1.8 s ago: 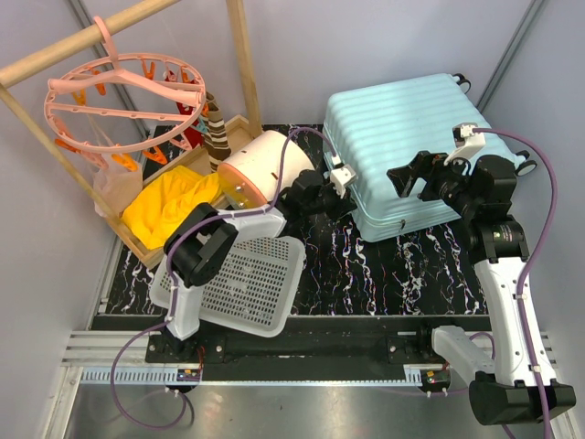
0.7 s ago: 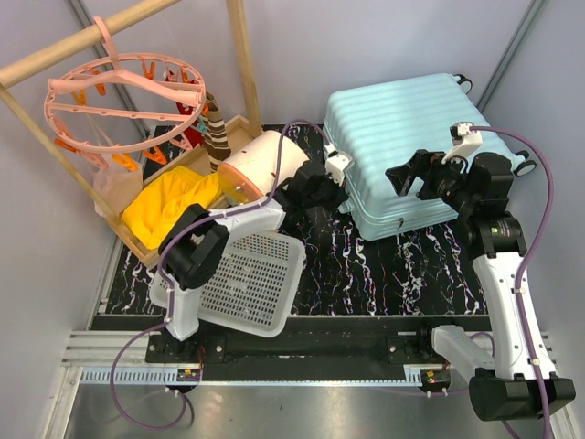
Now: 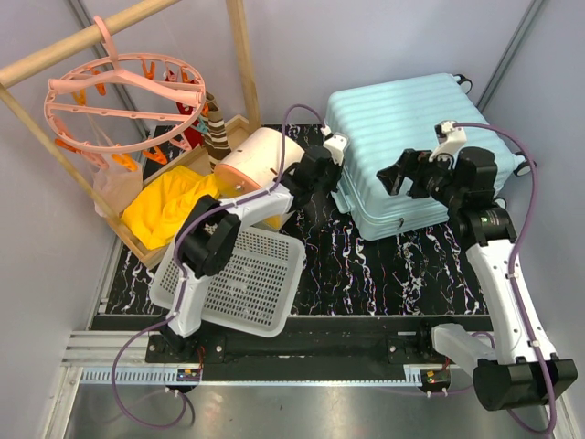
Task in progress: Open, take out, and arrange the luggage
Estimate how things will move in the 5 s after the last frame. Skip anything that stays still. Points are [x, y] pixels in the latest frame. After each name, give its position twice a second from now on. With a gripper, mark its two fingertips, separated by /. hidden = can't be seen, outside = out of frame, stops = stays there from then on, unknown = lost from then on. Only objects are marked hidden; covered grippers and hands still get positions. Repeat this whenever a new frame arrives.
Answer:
robot's left gripper: [338, 174]/[338, 174] [338, 171]/[338, 171] [332, 170]/[343, 176] [323, 162]/[344, 169] [331, 179]/[351, 177] [334, 189]/[346, 184] [337, 189]/[347, 184] [333, 190]/[343, 185] [332, 184]/[342, 180] [330, 186]/[339, 182] [335, 184]/[336, 184]
robot's right gripper: [379, 173]/[406, 172] [354, 175]/[386, 166] [362, 171]/[394, 163] [365, 174]/[399, 167] [369, 179]/[403, 173] stops

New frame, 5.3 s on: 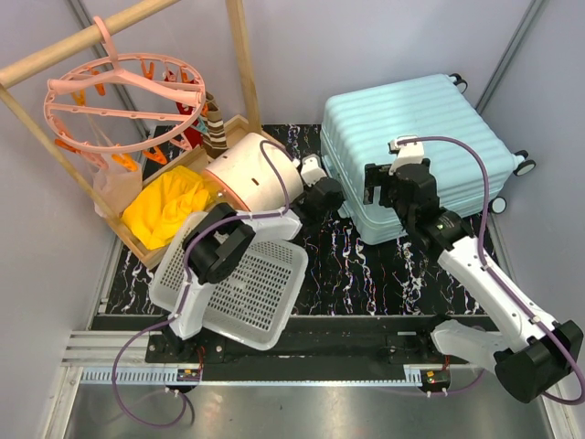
mint hard-shell suitcase: [415, 156] [415, 157] [415, 158] [414, 161] [415, 162] [415, 162] [415, 162] [415, 162] [415, 162] [415, 162] [408, 170]
robot's left gripper: [337, 189]/[337, 189] [339, 189]/[339, 188] [339, 189]/[340, 188] [342, 198]/[344, 198] [361, 235]/[361, 235] [336, 203]/[369, 214] [234, 174]/[264, 176] [224, 207]/[252, 205] [215, 199]/[245, 202] [208, 198]/[239, 202] [208, 199]/[239, 202]
robot's right gripper: [367, 183]/[401, 180] [381, 203]/[415, 204] [385, 210]/[420, 213] [390, 214]/[424, 219] [377, 221]/[410, 225] [369, 207]/[399, 205] [321, 219]/[349, 209] [319, 224]/[348, 215] [323, 205]/[347, 198] [332, 200]/[341, 197] [334, 211]/[334, 211]

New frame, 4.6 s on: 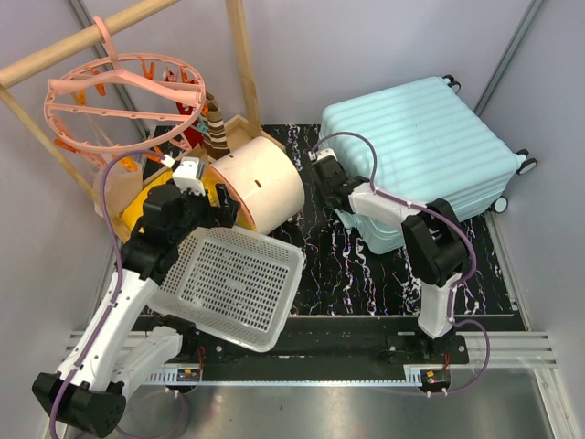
mint hard-shell suitcase: [415, 162] [406, 172] [404, 183] [414, 192] [421, 191] [420, 187] stops
robot's left gripper: [208, 199]/[239, 202] [208, 199]/[239, 202] [209, 199]/[240, 203] [214, 200]/[244, 204] [216, 199]/[246, 204] [219, 186]/[249, 191] stops
robot's right gripper: [335, 199]/[340, 197] [332, 215]/[332, 215] [336, 237]/[336, 237] [353, 245]/[353, 245] [359, 249]/[367, 246] [345, 233]/[366, 234] [341, 236]/[358, 242] [351, 230]/[363, 235] [357, 227]/[359, 228] [351, 222]/[351, 222] [338, 204]/[338, 204]

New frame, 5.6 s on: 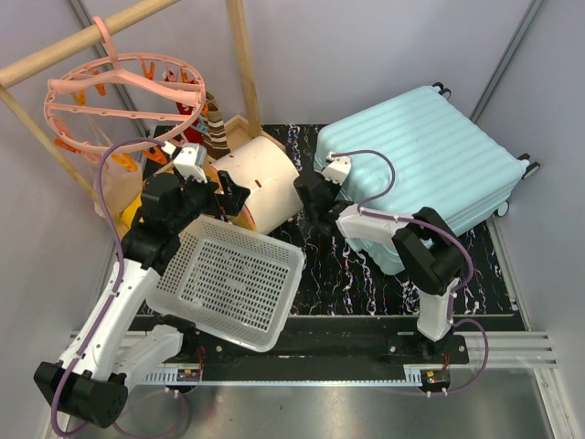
mint hard-shell suitcase: [417, 177] [417, 175] [418, 174] [418, 174] [418, 174] [418, 174] [418, 174] [418, 174] [415, 180] [408, 190] [405, 196]
robot's right gripper: [324, 182]/[324, 182] [321, 172]/[321, 172] [315, 169]/[319, 170] [320, 175]/[339, 179] [318, 204]/[338, 200] [322, 206]/[335, 200] [325, 198]/[340, 192] [326, 206]/[340, 199] [331, 200]/[331, 200] [322, 230]/[322, 230] [314, 252]/[336, 240]

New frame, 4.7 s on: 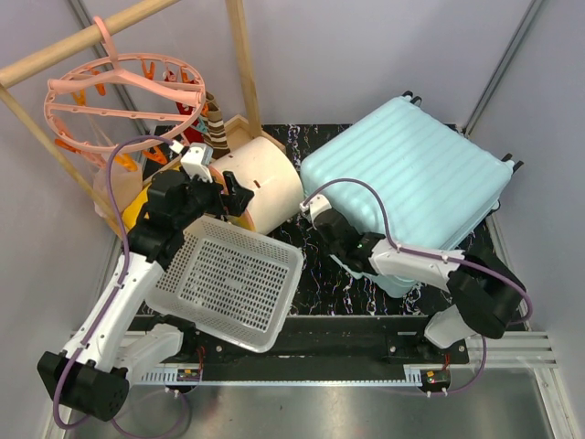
mint hard-shell suitcase: [405, 194] [405, 197] [407, 197] [409, 197] [415, 187] [419, 175] [420, 168] stops
robot's right gripper: [324, 236]/[324, 235] [317, 252]/[342, 240] [346, 258]/[374, 254] [381, 257]/[416, 264] [403, 245]/[437, 258] [407, 230]/[440, 241] [415, 220]/[447, 231] [358, 207]/[377, 211] [348, 211]/[364, 214] [352, 210]/[358, 212] [351, 211]/[351, 211]

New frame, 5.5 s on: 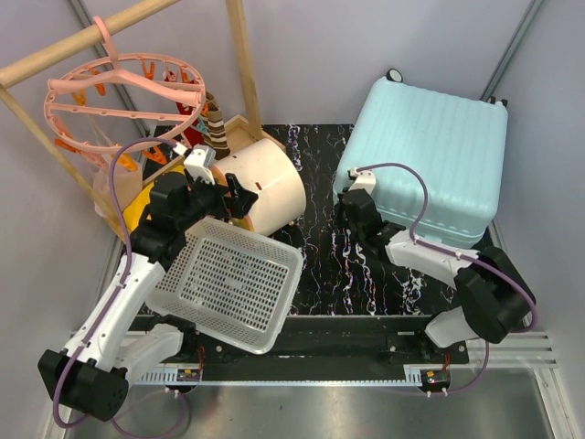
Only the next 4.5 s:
robot's left gripper: [230, 189]/[257, 195] [230, 189]/[257, 195] [230, 190]/[257, 195] [230, 190]/[258, 195] [230, 190]/[258, 195] [230, 189]/[257, 195] [230, 187]/[260, 197] [281, 200]/[309, 217] [333, 165]/[361, 177] [343, 150]/[364, 150]
robot's right gripper: [336, 207]/[336, 207] [320, 195]/[321, 195] [330, 201]/[351, 202] [347, 221]/[370, 222] [348, 211]/[371, 218] [350, 209]/[362, 213] [382, 216]/[388, 218] [396, 215]/[418, 225] [408, 162]/[443, 172] [497, 162]/[525, 186]

